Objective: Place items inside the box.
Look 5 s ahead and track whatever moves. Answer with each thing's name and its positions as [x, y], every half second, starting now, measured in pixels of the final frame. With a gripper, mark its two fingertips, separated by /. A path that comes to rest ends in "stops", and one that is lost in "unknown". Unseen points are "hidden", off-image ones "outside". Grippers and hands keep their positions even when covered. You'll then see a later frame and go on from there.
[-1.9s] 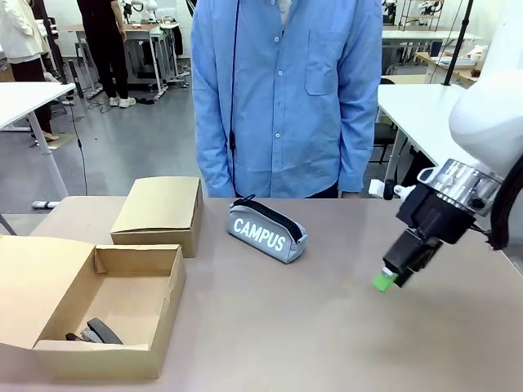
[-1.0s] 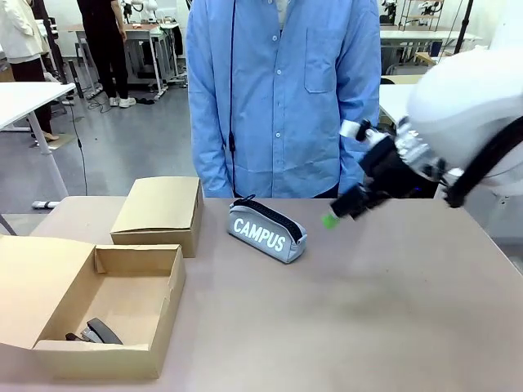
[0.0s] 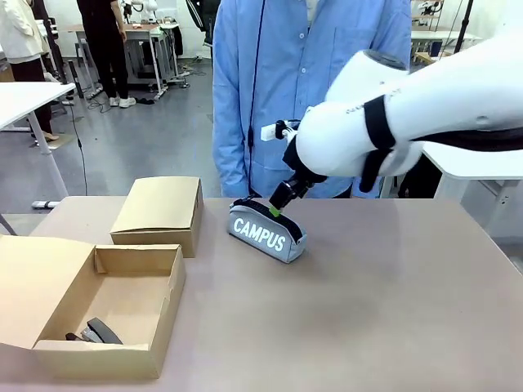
grey CAMPUS pencil case: [267, 230] [267, 230] [267, 230] [267, 230] [266, 231] [265, 231] [254, 220] [251, 229] [196, 260] [101, 302] [95, 304]
robot's right gripper: [300, 199]/[276, 213] [284, 209]/[262, 223] [283, 221]/[262, 236] [273, 230]/[269, 233] [274, 230]/[269, 234] [273, 231]/[270, 232] [256, 223]/[252, 222] [255, 231]/[251, 230] [210, 259]/[205, 258] [121, 286]/[116, 283] [121, 290]/[115, 287]

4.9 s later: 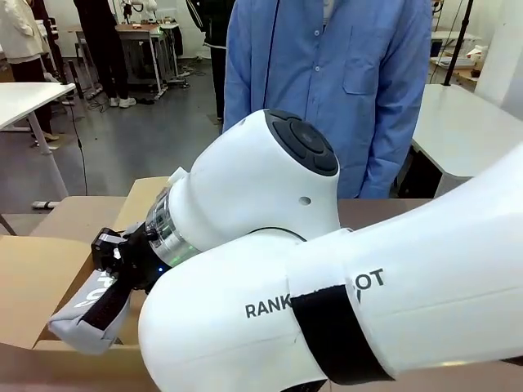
robot's right gripper: [120, 288]/[115, 285] [113, 281]/[107, 279] [115, 282]/[110, 280] [102, 300]/[97, 299] [105, 311]/[100, 310] [125, 312]/[84, 298] [128, 303]/[86, 288] [141, 299]/[92, 278] [128, 306]/[75, 275] [142, 300]/[93, 264] [164, 226]/[134, 176]

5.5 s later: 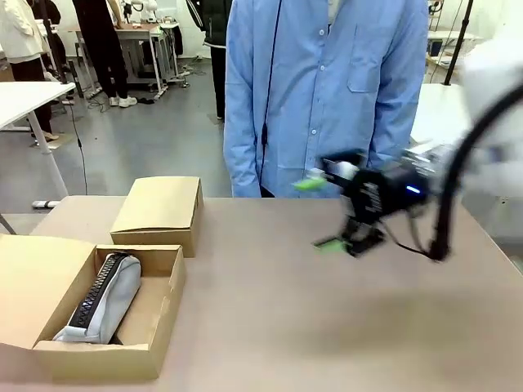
robot's right gripper: [320, 248]/[304, 192] [464, 200]/[483, 144] [474, 206]/[494, 153] stops

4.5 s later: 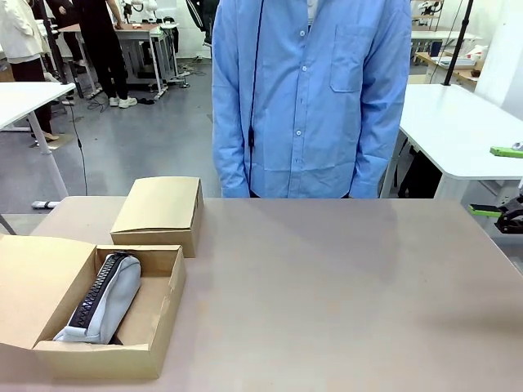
cardboard box with hinged lid: [90, 304] [90, 304] [90, 305] [90, 306] [90, 302] [90, 304] [90, 304] [90, 304] [90, 304] [89, 299] [88, 291]
robot's left gripper: outside outside outside outside outside outside outside outside outside outside/[2, 255] outside

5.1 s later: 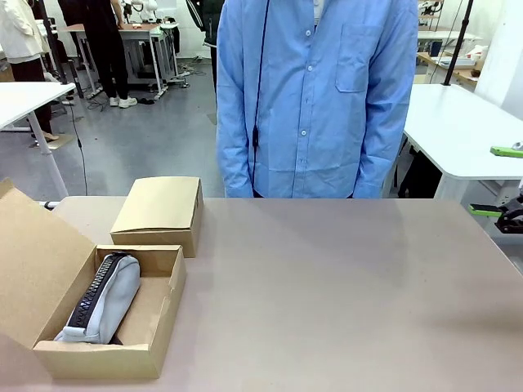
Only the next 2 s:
cardboard box with hinged lid: [88, 289] [105, 296] [111, 306] stops
robot's left gripper: outside [33, 281]/[73, 249] [96, 302]/[125, 274] [100, 305]/[126, 278] [21, 248]/[59, 232]

